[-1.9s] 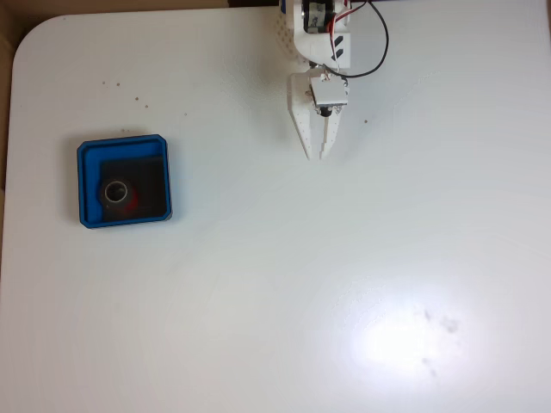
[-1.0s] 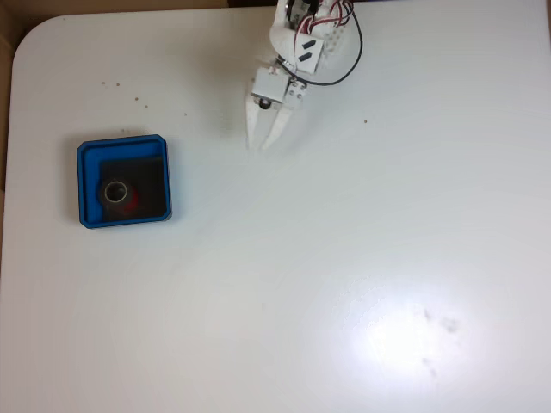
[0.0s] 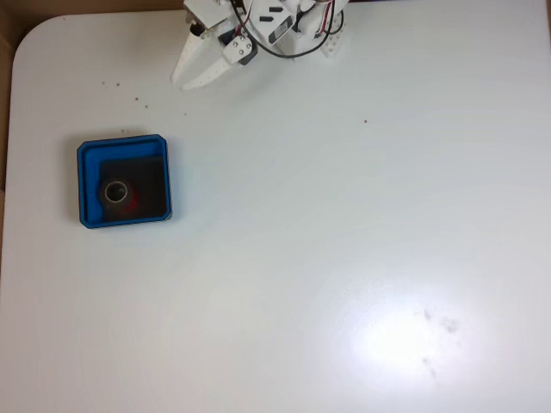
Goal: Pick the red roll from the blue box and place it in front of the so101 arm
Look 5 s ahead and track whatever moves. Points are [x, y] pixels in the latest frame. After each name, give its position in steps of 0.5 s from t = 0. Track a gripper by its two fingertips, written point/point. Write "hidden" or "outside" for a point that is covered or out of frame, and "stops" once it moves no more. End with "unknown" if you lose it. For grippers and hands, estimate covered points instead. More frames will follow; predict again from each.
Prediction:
red tape roll: [118, 195] [118, 195] [118, 195] [118, 195] [118, 195] [118, 195] [120, 195] [123, 195] [125, 192] [124, 185] [124, 177]
gripper: [172, 80]/[172, 80] [141, 104]/[141, 104] [98, 147]/[98, 147] [91, 165]/[91, 165] [104, 170]/[105, 182] [104, 174]/[105, 187] [104, 182]/[105, 194] [107, 186]/[108, 198] [109, 186]/[110, 198] [109, 185]/[109, 186] [91, 172]/[91, 173]

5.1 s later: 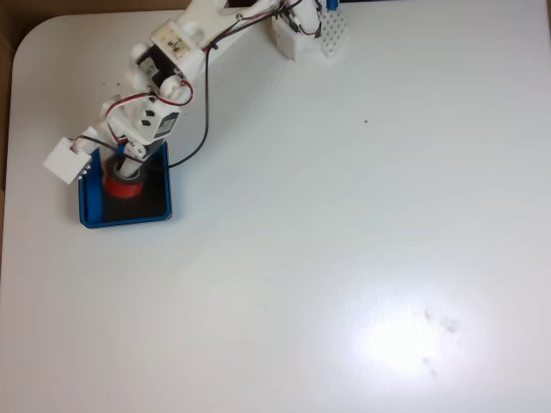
red tape roll: [124, 176] [246, 167] [309, 153] [313, 145] [320, 142] [325, 140] [323, 141] [319, 146] stops
gripper: [104, 173]/[105, 174] [237, 180]/[238, 181] [295, 168]/[295, 168] [296, 161]/[297, 161] [297, 155]/[298, 155] [314, 156]/[315, 156] [309, 156]/[310, 156] [306, 160]/[311, 162] stops

